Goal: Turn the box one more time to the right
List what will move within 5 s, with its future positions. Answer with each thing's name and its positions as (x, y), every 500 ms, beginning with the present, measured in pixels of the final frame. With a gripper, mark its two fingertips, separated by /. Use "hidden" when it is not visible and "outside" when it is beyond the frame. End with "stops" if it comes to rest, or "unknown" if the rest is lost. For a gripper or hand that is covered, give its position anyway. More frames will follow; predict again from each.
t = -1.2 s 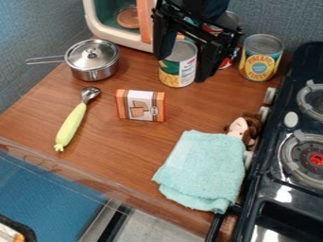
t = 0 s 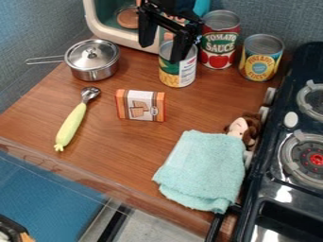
orange cracker box: (140, 106) (140, 106) (140, 106) (140, 106) (140, 106) (140, 106) (140, 106) (140, 106) (140, 106) (144, 86) (141, 54)
black robot gripper: (144, 46)/(175, 62) (147, 45)/(176, 62) (133, 44)/(158, 61) (120, 48)/(138, 65) (128, 67)/(132, 87) (138, 85)/(129, 107) (141, 90)/(133, 113) (141, 95)/(134, 116) (140, 103)/(137, 113) (144, 83)/(142, 93) (143, 39)/(139, 60)

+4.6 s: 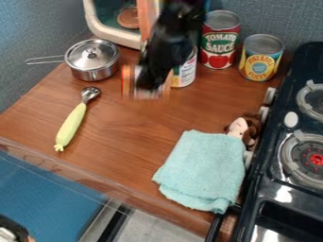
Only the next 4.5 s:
orange cracker box: (145, 82) (138, 56) (124, 66) (118, 71) (119, 88) (120, 95) stops
black robot gripper: (145, 79)/(143, 88) (142, 41)/(137, 62) (134, 52)/(125, 74) (129, 56)/(119, 77) (130, 73)/(119, 92) (131, 83)/(119, 99) (131, 88)/(119, 104) (133, 88)/(125, 109) (140, 75)/(139, 98) (153, 46)/(163, 67)

